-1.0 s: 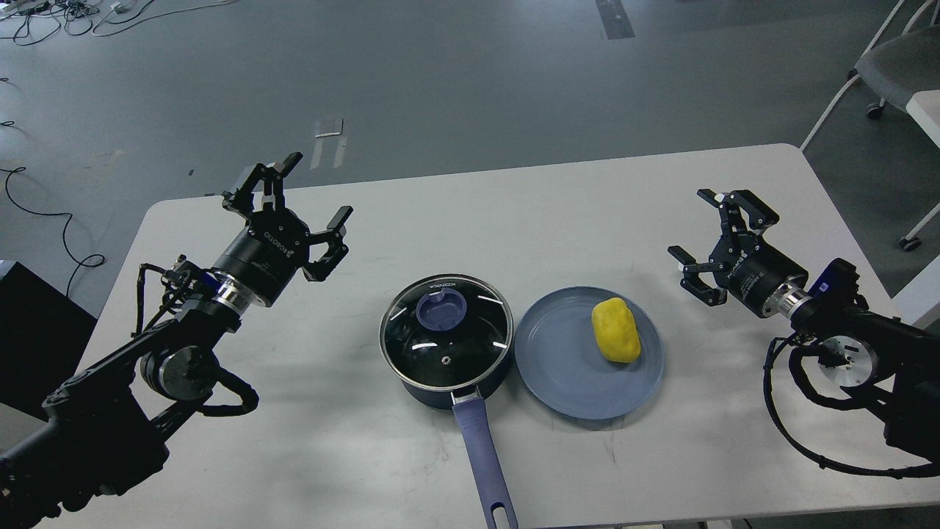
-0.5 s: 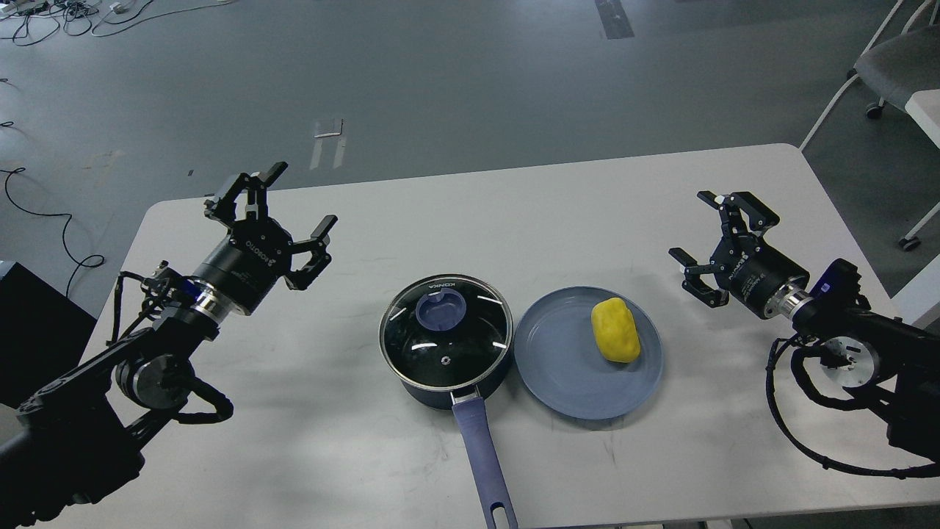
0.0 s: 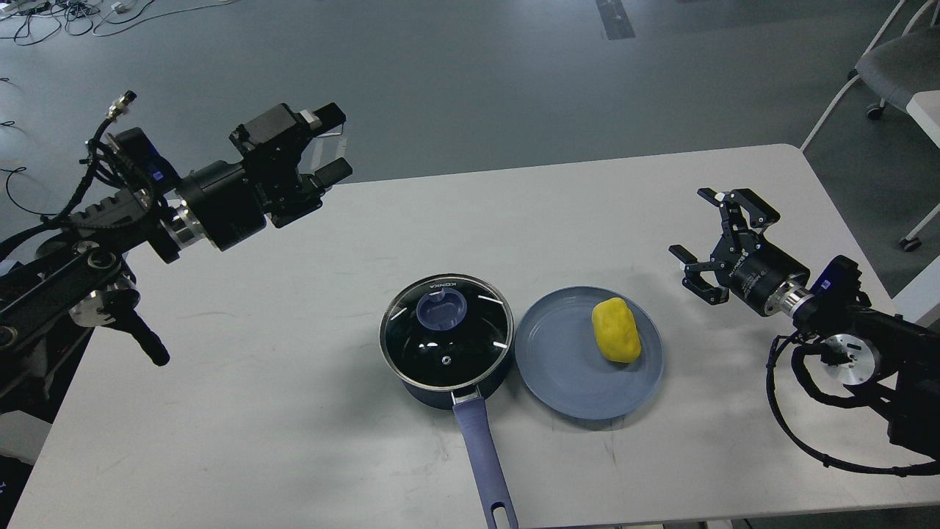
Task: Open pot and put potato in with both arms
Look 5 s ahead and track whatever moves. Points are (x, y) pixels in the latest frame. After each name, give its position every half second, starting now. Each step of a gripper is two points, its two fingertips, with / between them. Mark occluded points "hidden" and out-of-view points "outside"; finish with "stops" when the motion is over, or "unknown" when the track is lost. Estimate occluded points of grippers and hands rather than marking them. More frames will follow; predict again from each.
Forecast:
glass lid with blue knob: (446, 331) (446, 331) (446, 331) (446, 331) (448, 331) (369, 294) (267, 340) (261, 371) (269, 376) stops
robot's left gripper: (356, 117)/(361, 164) (458, 274)/(424, 232) (463, 328)/(432, 281) (467, 341)/(439, 296) (465, 326)/(457, 313) (393, 274)/(384, 260) (267, 340)/(255, 329) (267, 372)/(255, 362) (283, 383)/(246, 351) (272, 325)/(229, 302) (246, 136)/(252, 185)
robot's right gripper: (699, 192)/(670, 245) (698, 197)/(670, 249) (691, 205)/(666, 257) (692, 206)/(667, 259) (691, 207)/(667, 259) (689, 205)/(665, 258) (690, 204)/(665, 257) (690, 206)/(666, 259) (690, 207)/(666, 260) (694, 200)/(670, 254) (665, 192)/(691, 226)

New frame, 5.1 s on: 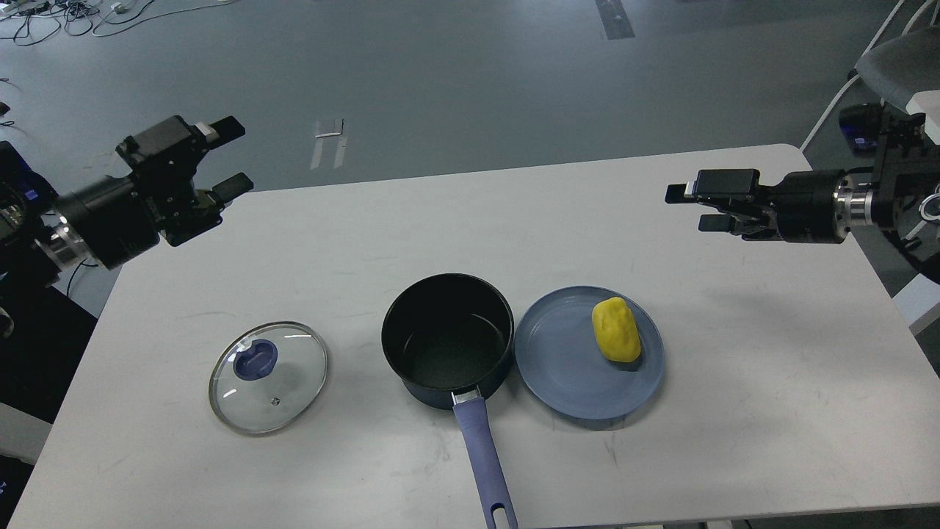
yellow potato: (617, 331) (617, 331) (617, 331) (617, 331) (617, 329) (594, 323) (516, 313) (472, 322) (458, 328) (460, 350) (425, 351)
robot's left gripper: (231, 101)/(253, 160) (187, 14)/(239, 85) (192, 13)/(244, 85) (186, 10)/(240, 83) (175, 0)/(234, 75) (175, 2)/(234, 77) (169, 3)/(228, 77) (160, 4)/(218, 79) (159, 8)/(217, 82) (153, 7)/(211, 82) (154, 18)/(211, 90)
robot's right gripper: (665, 208)/(700, 229) (643, 308)/(682, 279) (624, 332)/(659, 296) (608, 338)/(641, 302) (604, 350)/(632, 318) (619, 339)/(625, 331) (519, 295)/(526, 287) (472, 345)/(481, 336) (458, 346)/(475, 328) (456, 350)/(493, 314) (494, 156)/(538, 162)

